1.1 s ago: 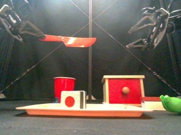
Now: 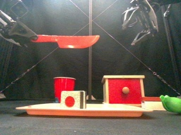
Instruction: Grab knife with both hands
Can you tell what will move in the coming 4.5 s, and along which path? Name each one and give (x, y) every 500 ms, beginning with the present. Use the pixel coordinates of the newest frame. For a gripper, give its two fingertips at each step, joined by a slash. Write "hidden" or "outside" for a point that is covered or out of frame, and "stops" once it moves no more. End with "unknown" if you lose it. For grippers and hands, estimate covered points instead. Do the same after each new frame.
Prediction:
red plastic knife: (69, 41) (73, 44) (75, 47) (76, 49) (77, 52) (77, 59) (79, 59) (79, 59) (80, 58) (82, 63)
left gripper: (37, 37)/(34, 39) (40, 40)/(36, 41) (42, 42)/(38, 44) (43, 44)/(40, 45) (44, 46)/(41, 47) (45, 51)/(41, 52) (46, 51)/(42, 52) (46, 51)/(43, 52) (47, 52)/(44, 54) (48, 62)/(45, 62)
right gripper: (123, 28)/(132, 45) (113, 31)/(116, 47) (105, 36)/(106, 51) (101, 45)/(102, 59) (97, 54)/(98, 66) (95, 58)/(97, 67) (95, 57)/(97, 66) (96, 62)/(97, 63) (97, 60)/(99, 60) (100, 62)/(101, 62)

